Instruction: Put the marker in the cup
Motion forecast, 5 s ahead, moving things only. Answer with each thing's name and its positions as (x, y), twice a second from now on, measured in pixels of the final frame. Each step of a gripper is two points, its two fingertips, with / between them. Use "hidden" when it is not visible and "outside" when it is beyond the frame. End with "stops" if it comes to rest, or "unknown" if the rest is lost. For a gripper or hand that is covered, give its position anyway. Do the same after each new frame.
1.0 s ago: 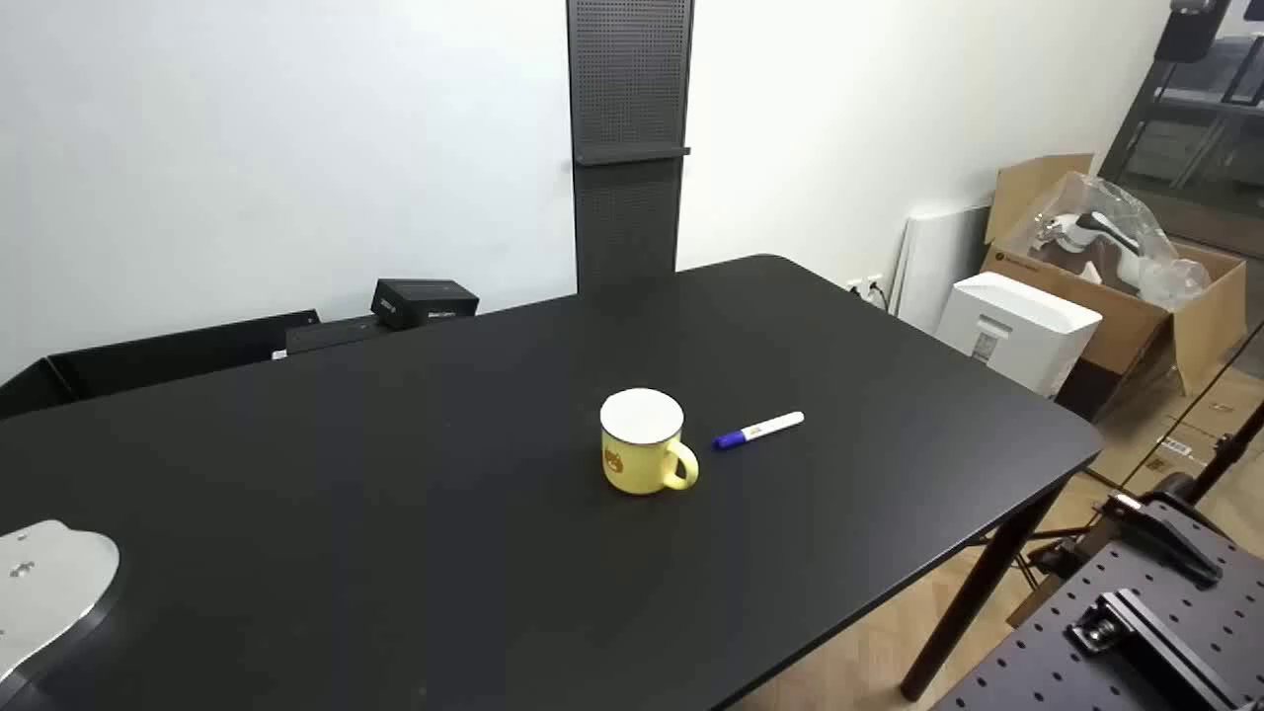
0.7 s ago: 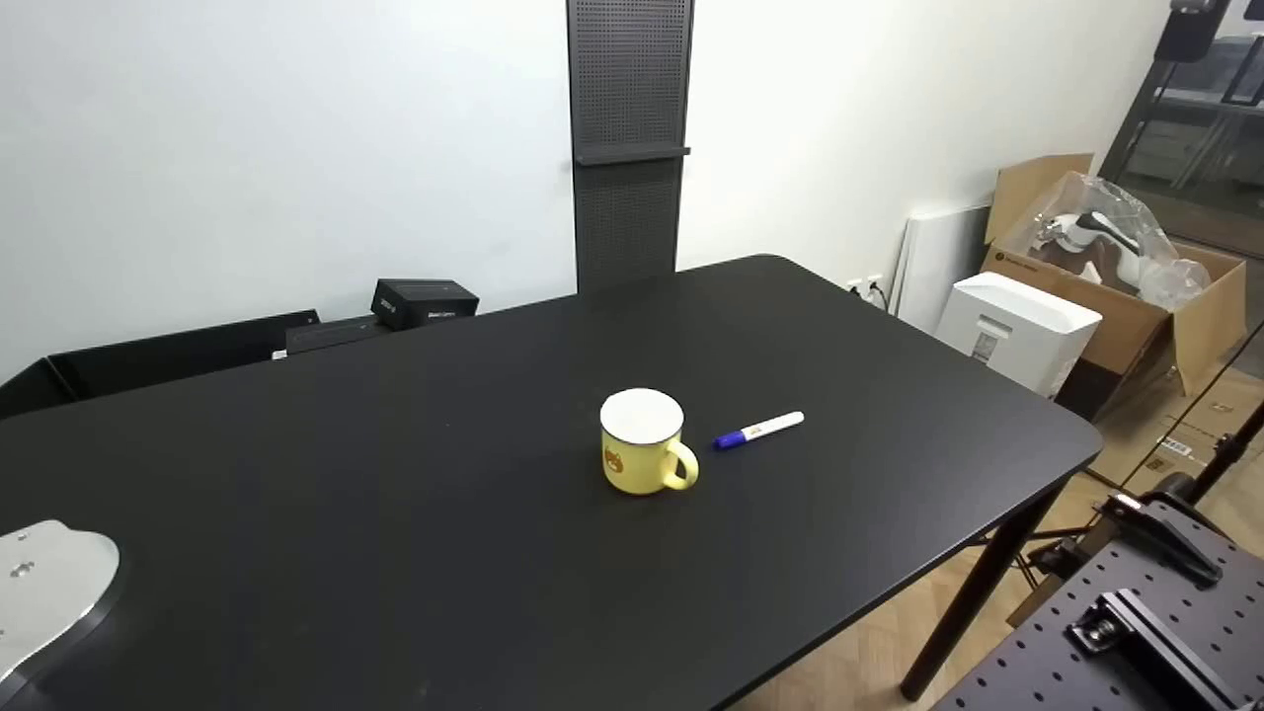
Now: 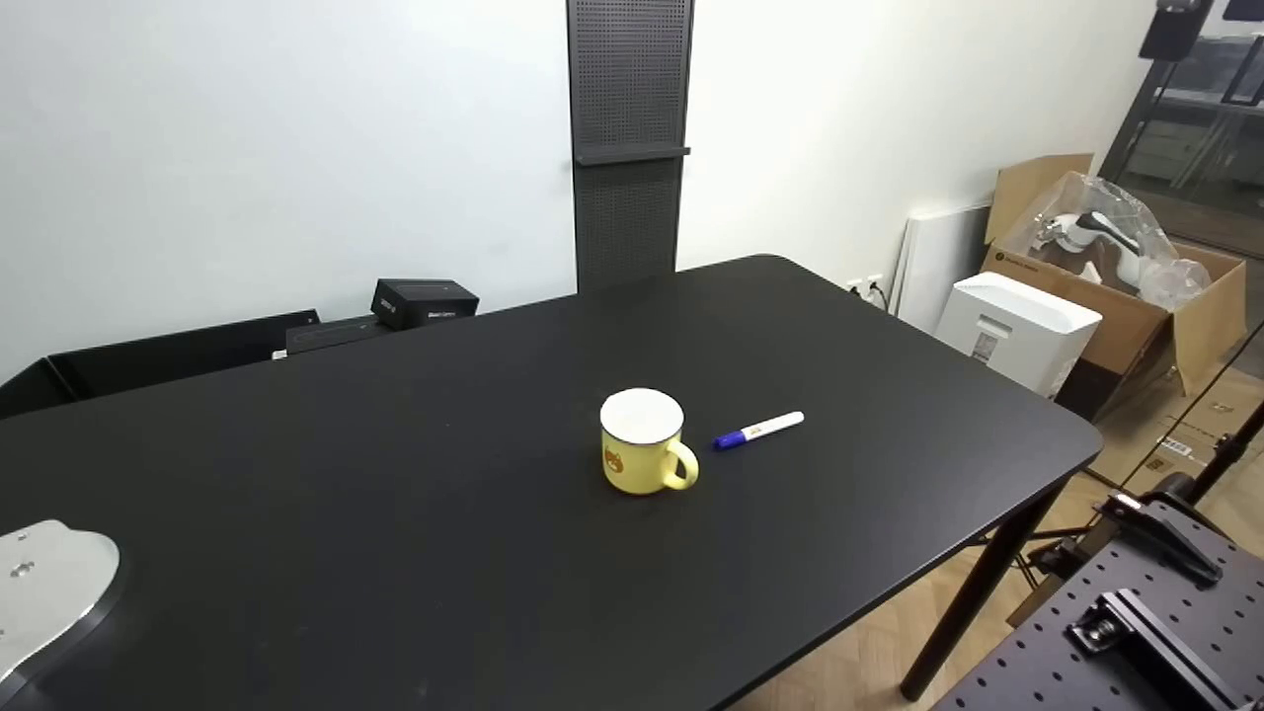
gripper: (1241, 13)/(1164, 50) (1036, 56)/(1014, 87) (911, 126)/(921, 160) (890, 155)/(919, 191) (847, 240)/(910, 271) (835, 249)/(897, 282) (798, 283)/(845, 327) (755, 337)/(790, 386) (765, 387)/(804, 434) (782, 405)/(821, 449) (769, 396)/(806, 438)

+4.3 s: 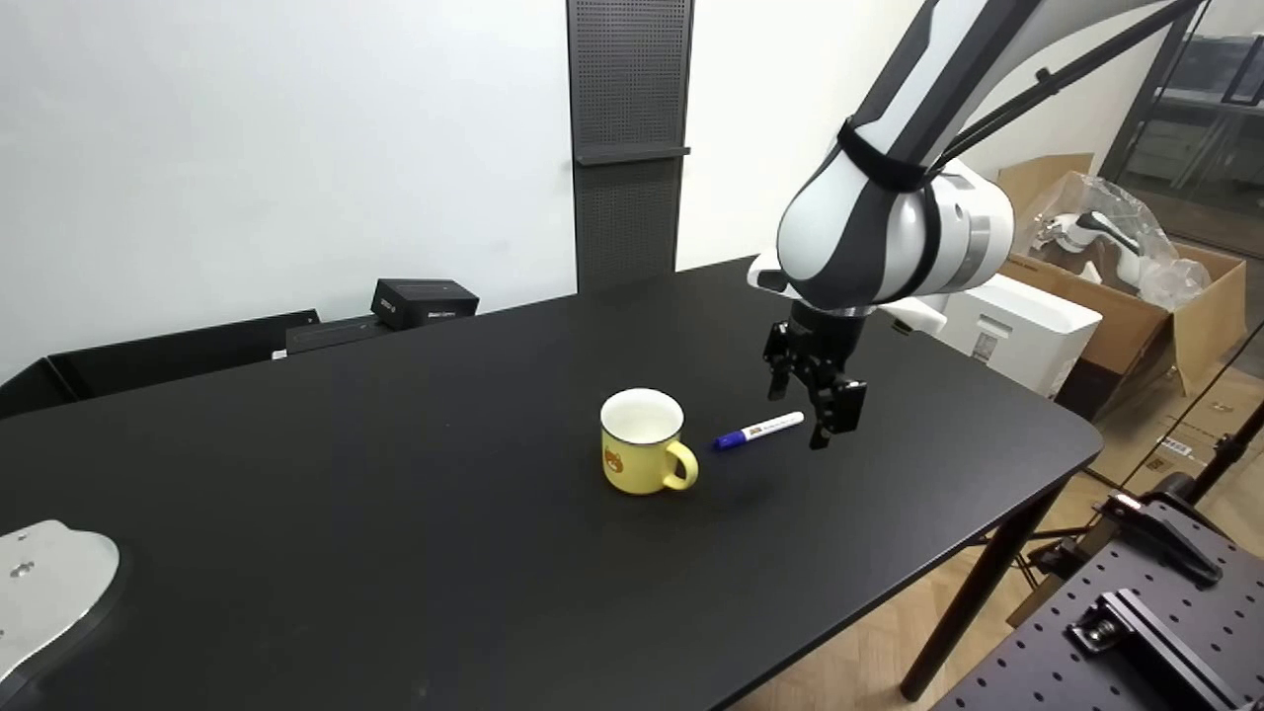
white marker with blue cap: (758, 429) (759, 429) (760, 430) (759, 430) (760, 423) (783, 367) (791, 319) (766, 322) (727, 351) (696, 367) (677, 371)
gripper: (778, 400)/(818, 445) (775, 400)/(814, 443) (770, 404)/(798, 437) (777, 421)/(785, 431) (779, 417)/(786, 425) (802, 364)/(810, 371) (825, 295)/(831, 300) (791, 309)/(797, 314) (747, 339)/(752, 345) (716, 352)/(723, 358) (696, 356)/(702, 362)

